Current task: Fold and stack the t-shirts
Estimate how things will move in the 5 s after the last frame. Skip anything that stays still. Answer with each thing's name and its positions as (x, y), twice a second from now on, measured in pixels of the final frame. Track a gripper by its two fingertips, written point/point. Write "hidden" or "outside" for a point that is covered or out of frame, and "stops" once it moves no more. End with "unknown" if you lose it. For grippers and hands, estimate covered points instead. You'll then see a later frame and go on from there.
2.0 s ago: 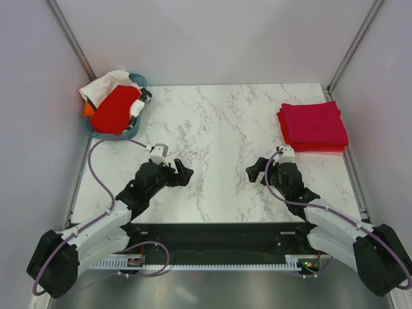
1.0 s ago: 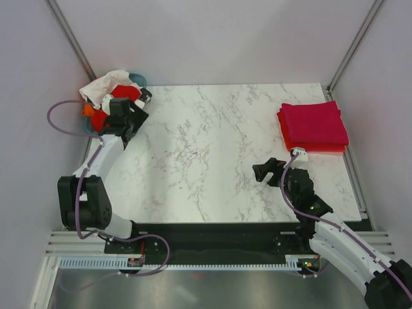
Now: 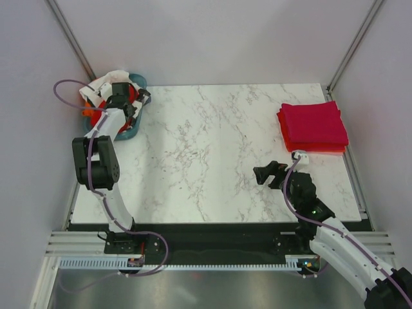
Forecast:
white t-shirt with robot arm print: (132, 106) (128, 107) (139, 122) (172, 146) (205, 170) (212, 175) stops
red t-shirt: (115, 110) (116, 103) (125, 101) (162, 118) (199, 135) (208, 138) (194, 131) (154, 112) (132, 106) (129, 113) (129, 113)
robot's left gripper: (127, 114)/(127, 114) (106, 93)/(106, 93) (132, 88)/(132, 88) (145, 94)/(161, 84) (164, 132)/(181, 124) (174, 150)/(188, 144) (182, 146)/(182, 146) (150, 91)/(150, 91) (109, 80)/(109, 80) (91, 90)/(102, 72) (157, 121)/(171, 110)
robot's right gripper: (254, 168)/(270, 170) (253, 169)/(270, 171) (253, 170)/(270, 171) (253, 169)/(270, 171) (253, 169)/(270, 171) (253, 170)/(269, 171) (253, 170)/(270, 171) (253, 170)/(270, 171) (253, 170)/(269, 172) (252, 171)/(269, 172) (247, 178)/(260, 179)

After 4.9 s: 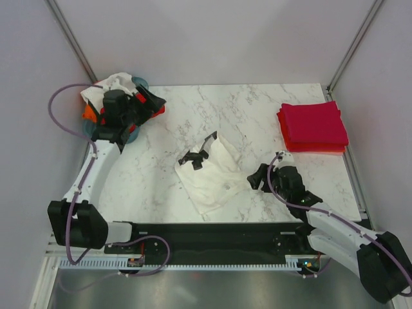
white t-shirt with robot arm print: (212, 174) (212, 174) (212, 173) (226, 157) (243, 164) (250, 168) (250, 169) (250, 169) (218, 142) (213, 166) (213, 169)
robot's left gripper: (150, 112)/(163, 100) (164, 149)/(177, 142) (164, 168)/(177, 160) (172, 169)/(182, 165) (164, 164)/(175, 162) (177, 171)/(188, 167) (196, 162)/(204, 159) (206, 161)/(206, 161) (183, 125)/(183, 125) (150, 176)/(168, 169) (146, 176)/(165, 168)
robot's right gripper: (248, 178)/(261, 178) (246, 176)/(255, 178) (245, 166)/(245, 166) (204, 101)/(204, 101) (278, 93)/(278, 93) (287, 142)/(287, 142) (281, 152)/(281, 152) (278, 154)/(278, 154) (263, 127)/(263, 127) (282, 139)/(282, 139) (285, 153)/(285, 153)

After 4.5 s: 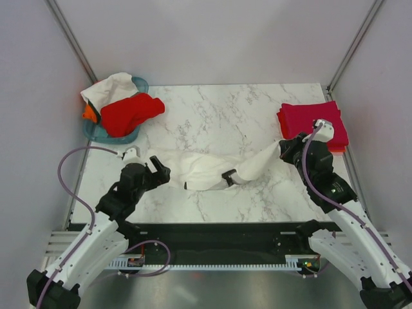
robot's left gripper: (150, 176)/(168, 169) (146, 176)/(164, 167) (143, 156)/(155, 148) (148, 154)/(156, 148) (152, 152)/(152, 152) (145, 141)/(145, 141) (124, 130)/(124, 130) (79, 104)/(79, 104) (64, 93)/(64, 93) (130, 122)/(130, 122) (150, 104)/(150, 104)
robot's right gripper: (282, 141)/(282, 141) (284, 154)/(284, 154) (281, 159)/(281, 159) (280, 159)/(280, 159) (280, 159)/(280, 159) (280, 159)/(280, 159) (280, 143)/(280, 143) (330, 102)/(330, 102) (340, 102)/(340, 102) (288, 125)/(288, 125) (275, 111)/(275, 111)

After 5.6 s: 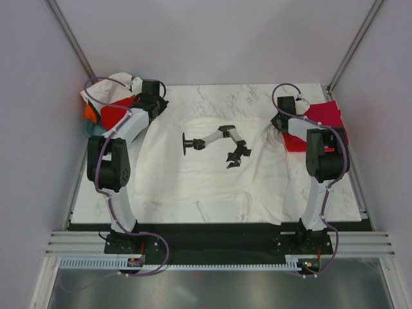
white t-shirt with robot arm print: (212, 162) (214, 161) (215, 159) (216, 158) (216, 158) (216, 158) (216, 158) (216, 158) (216, 158) (216, 156) (217, 150)
robot's left gripper: (163, 105)/(163, 105) (167, 102)/(167, 102) (153, 100)/(165, 90) (148, 109)/(165, 98) (142, 147)/(157, 136) (144, 176)/(158, 165) (146, 176)/(159, 165) (146, 180)/(158, 169) (152, 170)/(157, 165) (159, 166)/(159, 166) (166, 155)/(166, 155)
robot's right gripper: (278, 123)/(278, 123) (286, 118)/(286, 118) (264, 102)/(272, 106) (255, 109)/(265, 114) (265, 132)/(274, 137) (281, 174)/(290, 180) (279, 196)/(287, 201) (273, 201)/(281, 205) (266, 170)/(266, 170) (266, 165)/(266, 165) (267, 154)/(267, 154)

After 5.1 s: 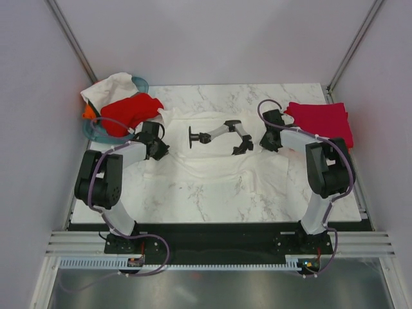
robot's left gripper: (167, 152)/(167, 152) (167, 147)/(167, 147) (155, 171)/(158, 168) (148, 175)/(155, 168) (147, 175)/(154, 168) (144, 178)/(153, 169) (142, 176)/(148, 169) (146, 172)/(148, 170) (148, 172)/(148, 172) (147, 179)/(147, 179) (145, 181)/(145, 181)
robot's right gripper: (266, 148)/(266, 148) (267, 145)/(268, 145) (278, 161)/(285, 165) (282, 187)/(288, 191) (283, 187)/(287, 191) (291, 185)/(291, 185) (292, 185)/(292, 185) (292, 184)/(292, 184) (294, 184)/(294, 184) (297, 184)/(297, 184) (299, 188)/(299, 188)

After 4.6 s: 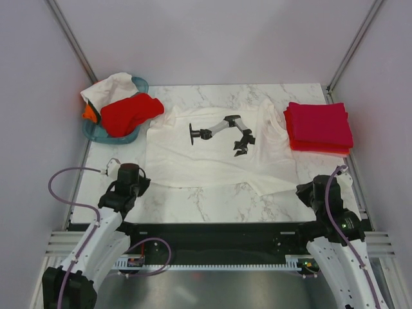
white t-shirt with robot arm print: (221, 148) (220, 149) (220, 149) (221, 148) (219, 148) (222, 138) (224, 131) (219, 110) (220, 82) (227, 86) (238, 101)
robot's left gripper: (147, 180)/(147, 180) (144, 178)/(144, 178) (145, 181)/(145, 181) (144, 175)/(144, 175) (150, 176)/(150, 176) (151, 115)/(151, 115) (147, 118)/(147, 118) (158, 63)/(158, 63) (131, 33)/(131, 33) (143, 68)/(143, 68) (86, 32)/(86, 32)
robot's right gripper: (298, 186)/(298, 186) (297, 185)/(297, 185) (297, 181)/(297, 181) (303, 174)/(303, 174) (293, 172)/(293, 172) (295, 111)/(295, 111) (302, 106)/(302, 106) (281, 50)/(281, 50) (313, 25)/(313, 25) (313, 54)/(313, 54) (401, 5)/(401, 5)

